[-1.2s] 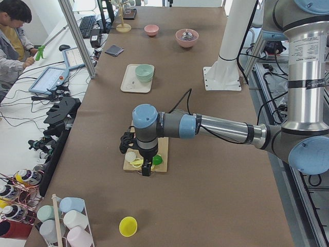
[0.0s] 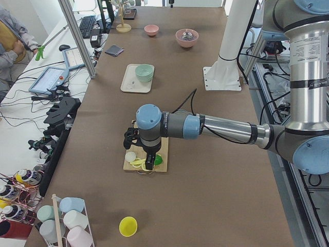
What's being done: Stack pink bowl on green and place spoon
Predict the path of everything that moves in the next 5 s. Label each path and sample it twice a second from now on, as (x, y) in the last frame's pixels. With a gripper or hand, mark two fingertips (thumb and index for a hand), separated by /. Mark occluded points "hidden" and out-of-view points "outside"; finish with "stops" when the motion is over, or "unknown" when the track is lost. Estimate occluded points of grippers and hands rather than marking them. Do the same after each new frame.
small pink bowl: (152, 30) (152, 30) (152, 30) (152, 30) (151, 32) (149, 37) (145, 46) (142, 54) (144, 61) (144, 65) (144, 66)
hand on the left: (20, 42)/(23, 46) (16, 41)/(21, 44) (11, 41)/(19, 41) (7, 40)/(17, 39) (16, 41)/(23, 41) (21, 40)/(26, 41) (21, 40)/(27, 41) (21, 39)/(27, 40) (19, 40)/(25, 38) (18, 40)/(23, 40) (16, 38)/(21, 40)
hand on the right: (35, 50)/(38, 52) (30, 46)/(32, 49) (24, 43)/(26, 46) (18, 39)/(21, 43) (18, 38)/(21, 42) (18, 38)/(21, 41) (19, 38)/(22, 42) (19, 37)/(22, 41) (19, 37)/(21, 41) (20, 39)/(22, 43) (24, 41)/(27, 45)
robot's left gripper: (151, 166)/(155, 149) (150, 166)/(154, 148) (150, 167)/(154, 149) (149, 166)/(154, 149) (148, 165)/(153, 148) (144, 150)/(147, 134) (145, 127)/(145, 114) (146, 127)/(144, 116) (145, 130)/(144, 119) (146, 134)/(144, 124) (145, 134)/(143, 125)
robot's right gripper: (171, 6)/(170, 2) (167, 11)/(165, 7) (157, 20)/(157, 16) (153, 30)/(153, 26) (152, 30)/(152, 29) (149, 29)/(149, 29) (145, 39)/(145, 39) (146, 54)/(146, 53) (148, 62)/(148, 62) stops

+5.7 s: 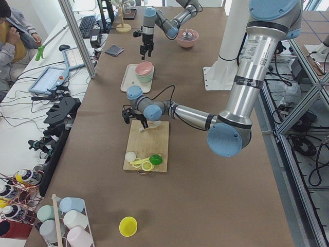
white spoon: (151, 126) (145, 99) (141, 79) (143, 72) (143, 69) (143, 71) stops
hand on the left: (11, 29)/(16, 29) (13, 32)/(17, 34) (16, 36)/(20, 39) (22, 40)/(26, 43) (29, 46)/(33, 49) (34, 52)/(37, 55) (35, 51)/(38, 54) (36, 50)/(39, 53) (36, 50)/(39, 51) (32, 42)/(35, 41) (26, 31)/(30, 27)
hand on the right: (34, 39)/(39, 43) (32, 45)/(35, 50) (29, 49)/(32, 54) (27, 49)/(29, 53) (26, 49)/(28, 53) outside outside outside outside outside outside
robot's left gripper: (146, 127)/(146, 126) (145, 106)/(145, 106) (138, 75)/(138, 74) (135, 66)/(135, 65) (139, 66)/(138, 64) (140, 71)/(137, 62) (143, 94)/(143, 83) (141, 138)/(147, 125) (146, 168)/(155, 153) (149, 169)/(158, 154) (150, 169)/(158, 153)
robot's right gripper: (143, 59)/(149, 56) (143, 53)/(149, 50) (144, 38)/(149, 35) (147, 32)/(150, 29) (147, 30)/(151, 28) (147, 28)/(150, 25) (151, 20)/(151, 16) (154, 17)/(153, 13) stops

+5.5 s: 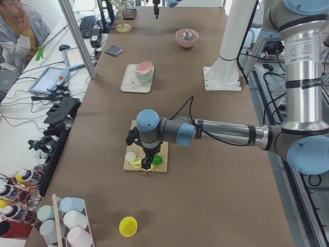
hand on the left: (21, 20)/(25, 12) (26, 22)/(29, 18) (31, 25)/(34, 23) (34, 32)/(38, 31) (37, 38)/(42, 39) (40, 43)/(44, 44) stops

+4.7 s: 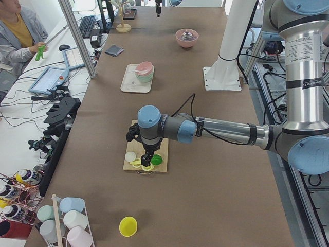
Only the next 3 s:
robot's left gripper: (148, 164)/(157, 149) (148, 163)/(157, 148) (148, 162)/(157, 148) (150, 158)/(159, 143) (150, 158)/(159, 143) (149, 157)/(157, 142) (148, 159)/(156, 144)

